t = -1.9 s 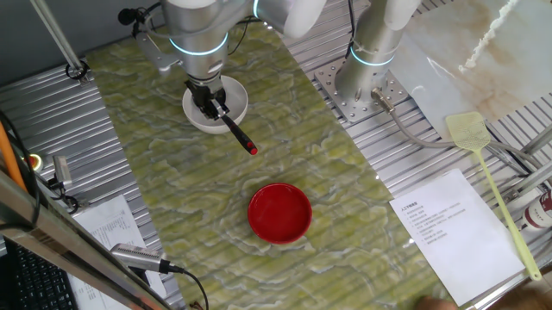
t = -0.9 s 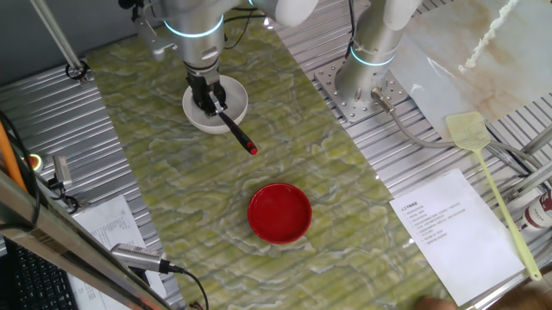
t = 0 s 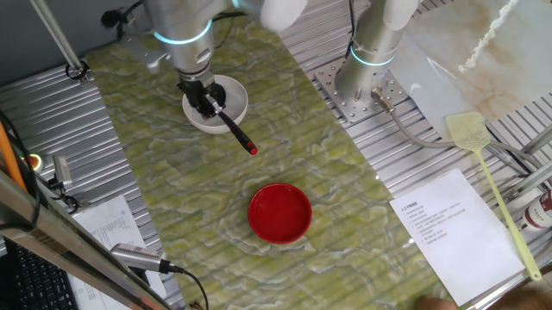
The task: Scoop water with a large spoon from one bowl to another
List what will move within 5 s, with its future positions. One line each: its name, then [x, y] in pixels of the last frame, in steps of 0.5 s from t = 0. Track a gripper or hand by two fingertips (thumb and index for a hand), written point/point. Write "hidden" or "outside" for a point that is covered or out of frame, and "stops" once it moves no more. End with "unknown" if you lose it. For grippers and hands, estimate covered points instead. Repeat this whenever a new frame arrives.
gripper: [205, 118]/[205, 118] [206, 119]/[206, 119] [211, 123]/[204, 122] [218, 128]/[210, 129] [227, 126]/[219, 128] [234, 122]/[222, 128] [234, 122]/[222, 128] [234, 122]/[222, 128] [234, 122]/[222, 128] [236, 123]/[223, 129] [238, 126]/[231, 130]

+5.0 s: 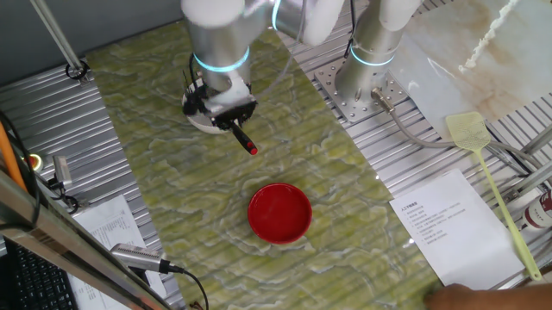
human hand on the left: outside outside outside outside [254, 38]/[185, 16] [252, 32]/[187, 12] [249, 21]/[190, 5] [247, 16]/[191, 2] [244, 13]/[190, 1] [242, 10]/[188, 1] [240, 7]/[187, 0]
human hand on the right: [427, 308]/[427, 295] [427, 308]/[427, 295] [427, 308]/[427, 295] [428, 307]/[425, 292] [385, 264]/[378, 243] [374, 253]/[367, 231] stops

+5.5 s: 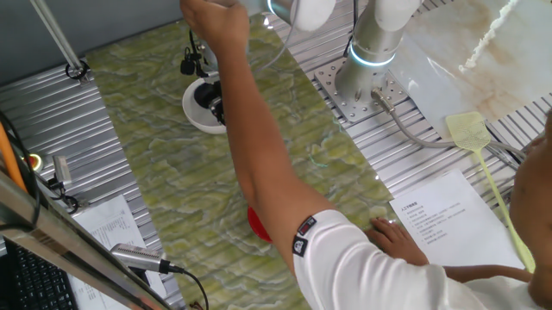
black ladle with red-tipped handle: [223, 112] [224, 113] [227, 115] [227, 109] [227, 104] [226, 101] [225, 103] [222, 105] [222, 107] [223, 109] [224, 111]
gripper: [239, 126]/[232, 129] [241, 128]/[234, 131] [244, 130]/[237, 132] [243, 109]/[236, 111] [241, 113]/[234, 116] [241, 115]/[234, 118] [240, 118]/[233, 120] [238, 119]/[231, 122] [239, 122]/[232, 124] [242, 120]/[235, 122] [238, 128]/[232, 130]

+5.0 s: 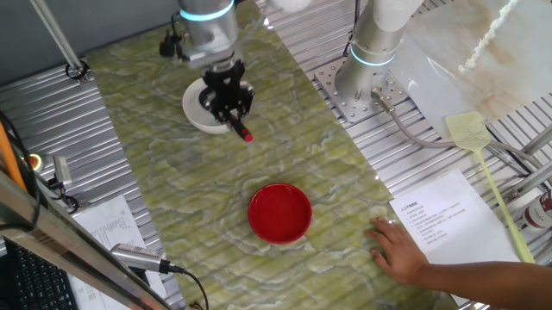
gripper: [238, 126]/[231, 129] [241, 125]/[235, 129] [243, 127]/[236, 130] [241, 130]/[235, 133] [240, 130]/[234, 134] [242, 126]/[236, 130] [246, 120]/[239, 124] [250, 117]/[243, 121] stops

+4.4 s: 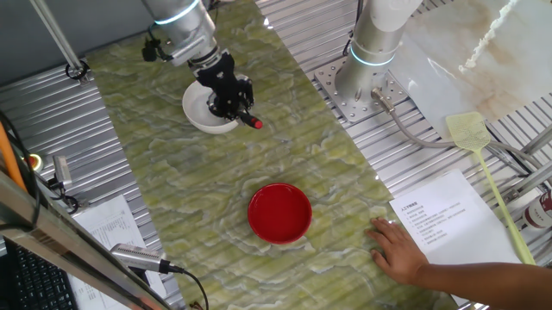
black ladle with red-tipped handle: [233, 110] [232, 111] [225, 115] [224, 113] [229, 107] [234, 101] [237, 98] [233, 100] [230, 103] stops
human hand on the right: [373, 251]/[368, 232] [373, 251]/[368, 232] [373, 251]/[368, 232] [377, 254]/[372, 235] [393, 274]/[388, 253] [410, 293]/[404, 270] [420, 305]/[414, 281] stops

